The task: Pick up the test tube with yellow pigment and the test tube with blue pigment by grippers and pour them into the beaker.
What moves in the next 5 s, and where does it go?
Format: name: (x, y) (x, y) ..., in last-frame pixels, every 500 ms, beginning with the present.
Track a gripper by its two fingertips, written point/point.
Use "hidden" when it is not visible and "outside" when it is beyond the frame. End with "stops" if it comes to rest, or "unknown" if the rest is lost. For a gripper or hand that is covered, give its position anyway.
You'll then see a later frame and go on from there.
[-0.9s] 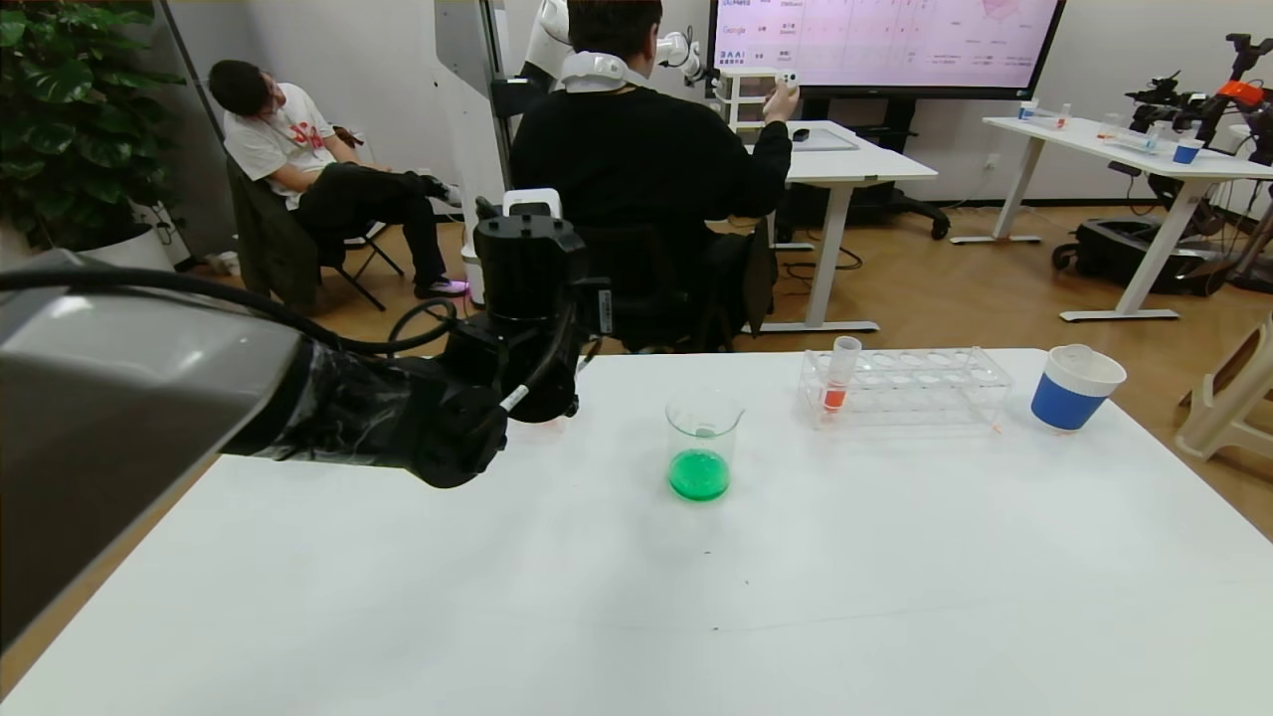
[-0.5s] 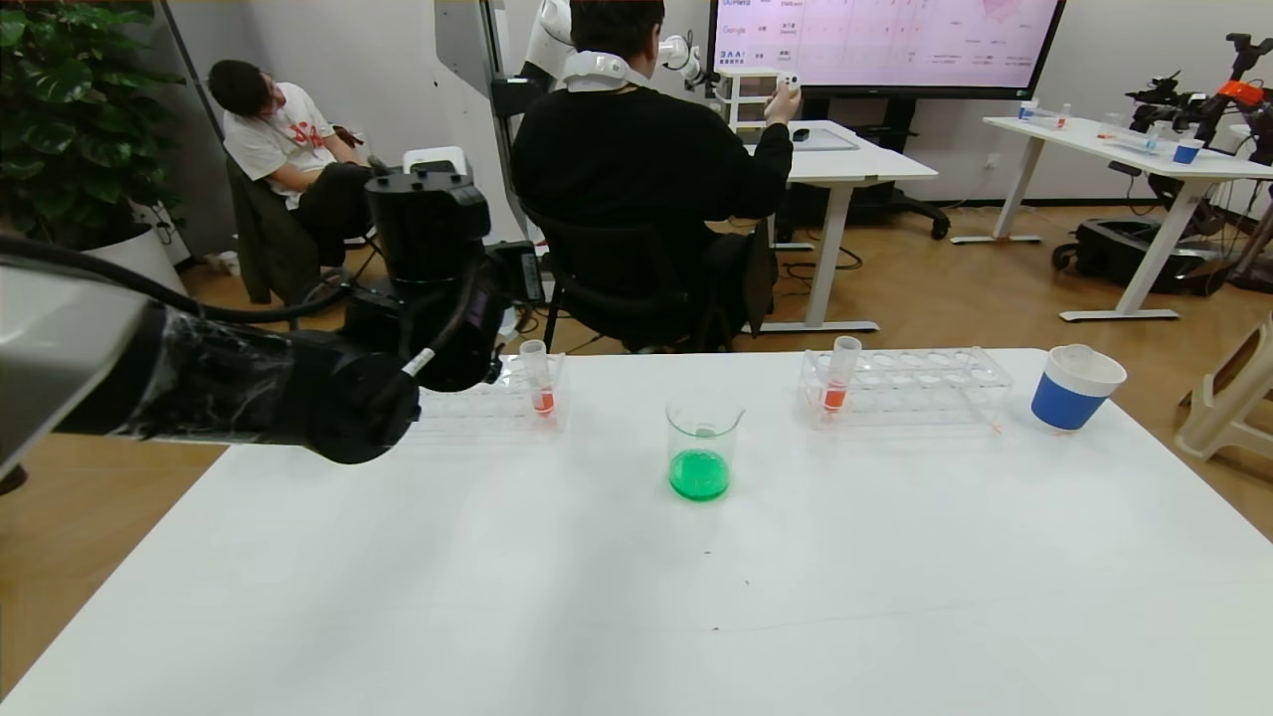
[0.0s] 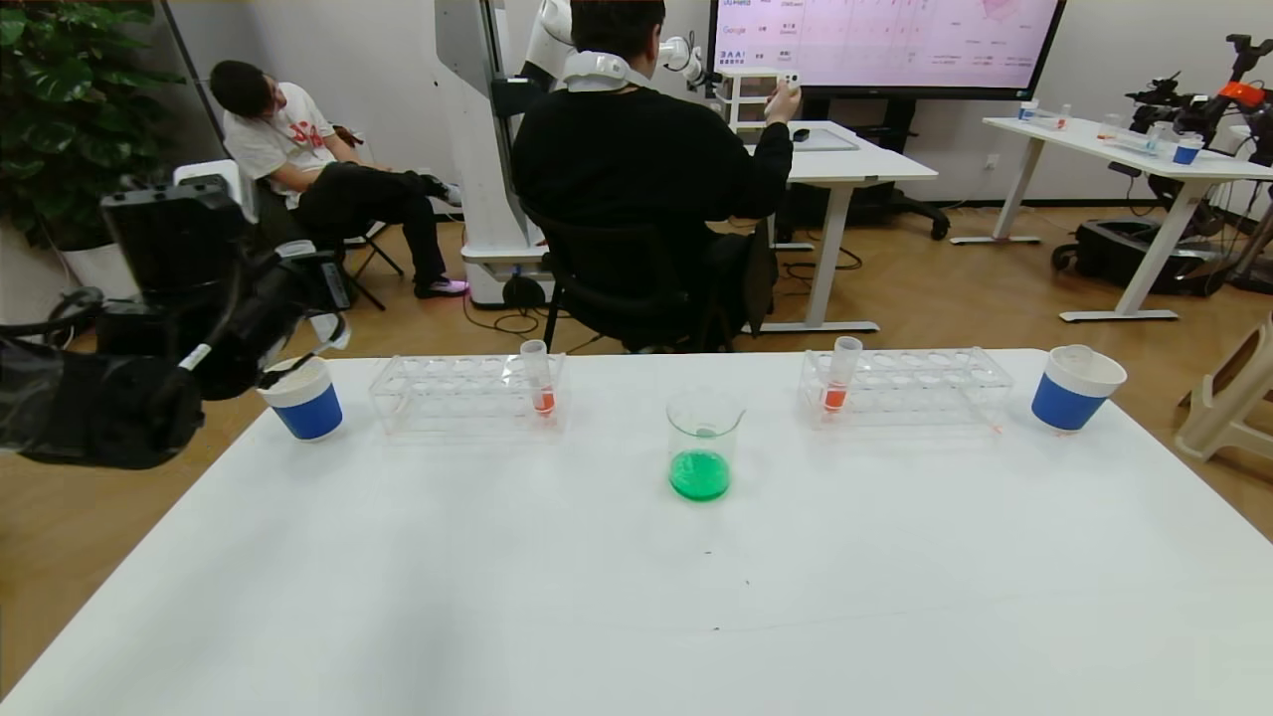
empty clear test tube: (314, 296) (253, 311) (248, 342) (271, 365) (294, 382) (307, 389) hidden hidden hidden (308, 390) (308, 390)
left gripper: (292, 284)/(324, 282) (231, 299)/(263, 295) (226, 330)/(258, 326) (247, 354)/(281, 350) (258, 363)/(306, 359) (256, 357)/(329, 351) (337, 315)/(419, 311) outside outside outside outside

